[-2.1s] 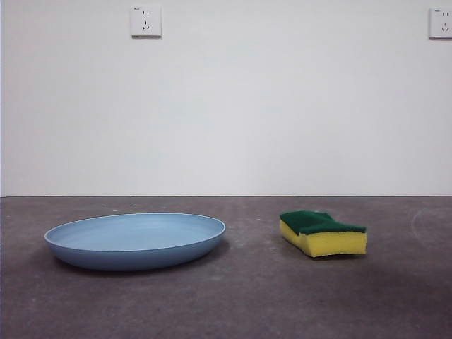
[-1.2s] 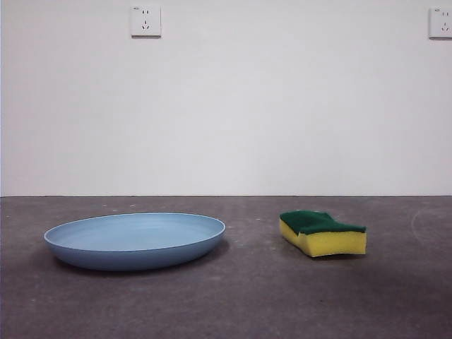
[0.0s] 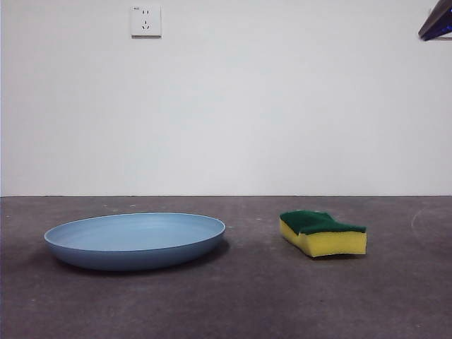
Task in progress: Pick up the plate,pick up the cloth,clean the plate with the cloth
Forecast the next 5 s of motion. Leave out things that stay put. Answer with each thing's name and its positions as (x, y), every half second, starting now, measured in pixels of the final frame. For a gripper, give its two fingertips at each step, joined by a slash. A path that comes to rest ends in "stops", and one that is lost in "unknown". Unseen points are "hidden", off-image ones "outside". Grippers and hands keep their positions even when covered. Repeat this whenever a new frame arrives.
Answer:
blue plate: (135, 242) (135, 242) (135, 242) (135, 242) (135, 242) (135, 242) (136, 232) (129, 171) (106, 90) (109, 94) (115, 105)
yellow and green sponge: (322, 234) (322, 234) (322, 234) (322, 234) (322, 234) (322, 234) (322, 234) (322, 234) (322, 234) (325, 235) (304, 203)
left gripper: outside (20, 76)/(1, 92) (58, 131)/(7, 165) (81, 193)/(30, 216) (101, 222)/(55, 234) (98, 232)/(61, 238) (83, 224)/(74, 222) (74, 154)/(65, 153) (47, 72)/(39, 72) (49, 76)/(41, 76) (57, 85)/(48, 85)
right gripper: (420, 35)/(424, 40) (399, 31)/(439, 70) (387, 20)/(448, 79) (388, 21)/(448, 79) (388, 22)/(447, 78) (388, 22)/(447, 79) (383, 34)/(442, 86) (355, 88)/(414, 121) (311, 178)/(367, 180) (306, 233)/(347, 229) (299, 202)/(310, 200)

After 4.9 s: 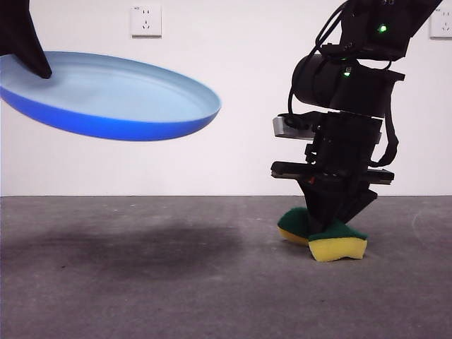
blue plate: (107, 95) (147, 140) (200, 128) (207, 124) (213, 117) (216, 118) (208, 117) (147, 154) (132, 227) (134, 240) (134, 240)
yellow and green sponge: (322, 235) (234, 84) (239, 122) (264, 124) (231, 98) (294, 124) (224, 92) (300, 126) (334, 1) (353, 12) (315, 129)
left gripper: (49, 77)/(40, 77) (89, 115)/(81, 113) (136, 99)/(128, 97) (140, 96)/(133, 95) (144, 95)/(137, 93) (149, 91)/(141, 90) (139, 97)/(131, 96) (94, 120)/(87, 118) (79, 208)/(69, 206) (93, 197)/(52, 197) (89, 17)/(46, 48)
right gripper: (317, 234)/(329, 230) (231, 83)/(238, 84) (235, 120)/(243, 121) (259, 124)/(267, 124) (228, 99)/(237, 99) (287, 127)/(296, 125) (220, 94)/(229, 94) (290, 131)/(300, 129) (315, 11)/(324, 8) outside (307, 133)/(316, 131)

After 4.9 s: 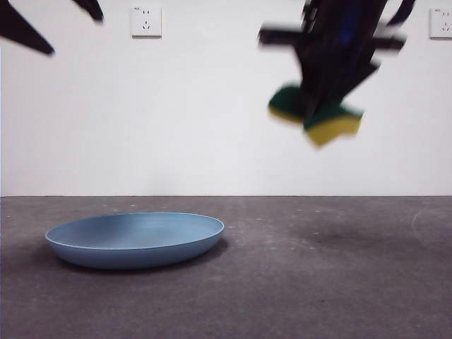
yellow and green sponge: (316, 115) (310, 226) (317, 235) stops
left gripper: (100, 19)/(52, 53) (10, 5)/(6, 10) (9, 7)/(5, 12) (27, 4)/(23, 9) outside (35, 25)/(33, 32) (36, 49)/(33, 56) (11, 34)/(8, 40) outside outside outside
right gripper: (308, 119)/(316, 117) (298, 228)/(311, 225) (283, 205)/(344, 201) (336, 73)/(356, 78) outside (407, 66)/(410, 71) stops

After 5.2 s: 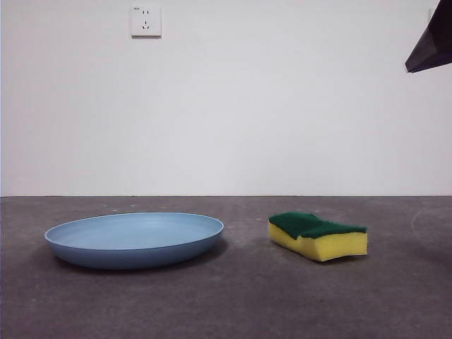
right gripper: (405, 66)/(408, 71) (406, 65)/(409, 70) (439, 31)/(442, 37) outside outside outside outside outside outside outside outside

